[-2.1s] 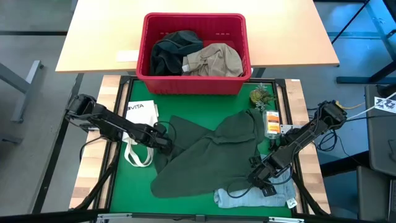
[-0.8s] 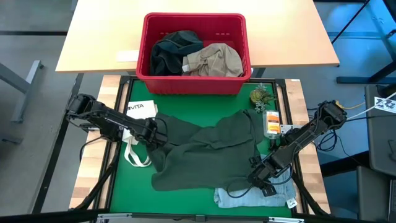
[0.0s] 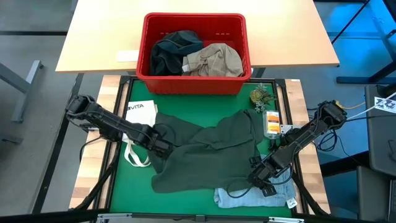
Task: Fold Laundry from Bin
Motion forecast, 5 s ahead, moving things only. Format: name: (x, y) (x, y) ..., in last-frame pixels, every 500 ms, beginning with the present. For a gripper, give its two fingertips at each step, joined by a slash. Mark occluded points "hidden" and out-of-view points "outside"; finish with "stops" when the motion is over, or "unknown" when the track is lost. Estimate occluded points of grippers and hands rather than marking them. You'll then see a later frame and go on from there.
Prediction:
left gripper: (170, 154)/(160, 159) (167, 162)/(157, 167) (167, 163)/(157, 170) (168, 165)/(158, 173) (166, 165)/(157, 173) (163, 165)/(156, 172) (163, 165)/(155, 174) (165, 163)/(157, 173) (167, 159)/(160, 169) (166, 159)/(163, 163) (157, 159)/(155, 161)

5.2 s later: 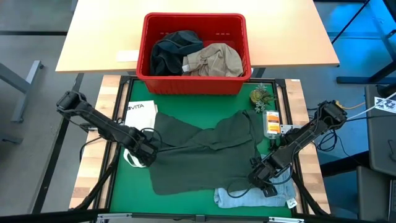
left gripper: (152, 159)/(150, 161) (153, 159)/(149, 162) (155, 158)/(147, 165) (161, 163)/(151, 168) (166, 171)/(155, 174) (164, 176)/(153, 178) (162, 177)/(152, 179) (160, 178)/(153, 179) (157, 176)/(154, 177) (155, 171)/(152, 171) (153, 163)/(150, 163)
right gripper: (251, 170)/(254, 176) (251, 170)/(254, 176) (250, 169)/(256, 176) (250, 170)/(258, 176) (252, 172)/(260, 177) (252, 171)/(260, 176) (251, 171)/(259, 176) (252, 172)/(258, 175) (255, 173)/(257, 174) (258, 172)/(260, 173) (261, 167)/(263, 168)

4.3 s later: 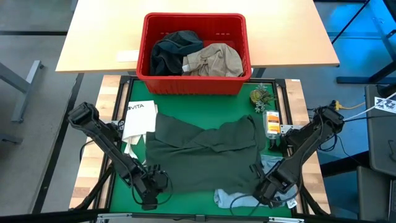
dark green shorts: (206, 156) (208, 157) (209, 156) (209, 150) (208, 148) stops
left gripper: (155, 174)/(153, 175) (154, 166)/(151, 166) (152, 155)/(150, 156) (153, 139)/(151, 140) (155, 135)/(153, 135) (157, 131)/(154, 131) (160, 129)/(155, 131) (163, 130)/(155, 133) (164, 137)/(155, 140) (164, 143)/(155, 148) (164, 148)/(155, 152)
right gripper: (256, 173)/(258, 175) (260, 169)/(262, 170) (261, 160)/(263, 162) (255, 139)/(258, 140) (254, 131)/(256, 132) (252, 125)/(254, 126) (252, 124)/(257, 126) (252, 125)/(259, 127) (255, 132)/(263, 135) (258, 139)/(267, 142) (261, 141)/(270, 145)

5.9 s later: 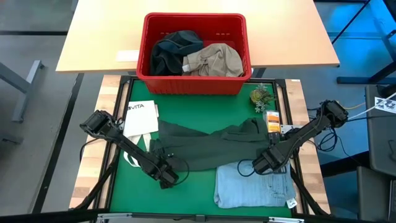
dark green shorts: (208, 146) (208, 146) (208, 146) (208, 146) (208, 146) (208, 147) (206, 150) (201, 152) (196, 153) (191, 154) (189, 154)
left gripper: (161, 153)/(152, 158) (166, 150)/(156, 154) (175, 146)/(165, 150) (183, 141)/(174, 144) (177, 140)/(171, 142) (170, 143)/(167, 144) (163, 150)/(160, 151) (158, 157)/(156, 157) (156, 162)/(154, 162) (154, 167)/(152, 167) (153, 166)/(149, 165)
right gripper: (265, 141)/(273, 145) (267, 140)/(274, 144) (263, 137)/(271, 140) (255, 134)/(264, 136) (254, 131)/(263, 133) (248, 129)/(255, 134) (239, 132)/(243, 136) (230, 137)/(233, 140) (221, 141)/(224, 148) (212, 146)/(216, 155) (208, 166)/(210, 178)

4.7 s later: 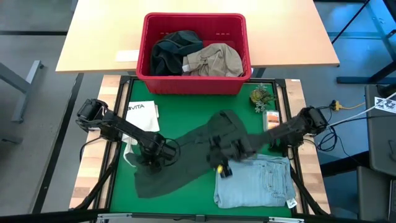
left gripper: (153, 169)/(151, 169) (153, 164)/(148, 162) (149, 164)/(139, 160) (144, 158)/(133, 156) (144, 155)/(132, 156) (145, 156)/(134, 158) (146, 157)/(135, 159) stops
right gripper: (209, 147)/(212, 157) (208, 179)/(208, 191) (206, 173)/(204, 188) (206, 175)/(203, 190) (205, 176)/(203, 191) (205, 176)/(203, 191) (204, 177)/(200, 192) (192, 183)/(186, 198) (168, 197)/(161, 211) (166, 190)/(160, 201) (164, 183)/(159, 191)

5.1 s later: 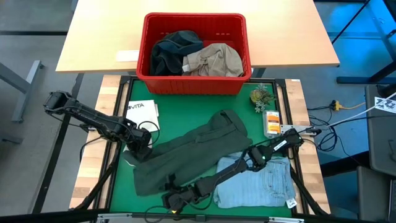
dark green shorts: (188, 154) (188, 155) (188, 155) (188, 155) (189, 155) (194, 152) (199, 148) (208, 144) (215, 140) stops
left gripper: (145, 160)/(136, 160) (144, 160)/(137, 161) (142, 160)/(139, 161) (144, 157)/(141, 158) (147, 153)/(145, 154) (154, 148)/(152, 150) (167, 142)/(165, 144) (183, 134)/(181, 136) (201, 124)/(199, 126) (214, 119)/(213, 121) (218, 117)/(217, 120)
right gripper: (164, 182)/(159, 190) (163, 185)/(160, 190) (162, 187)/(161, 191) (161, 189)/(160, 191) (162, 184)/(161, 186) (168, 177)/(167, 180) (180, 167)/(179, 170) (202, 155)/(201, 157) (226, 144)/(225, 146) (236, 142)/(235, 144) (236, 142)/(235, 145)

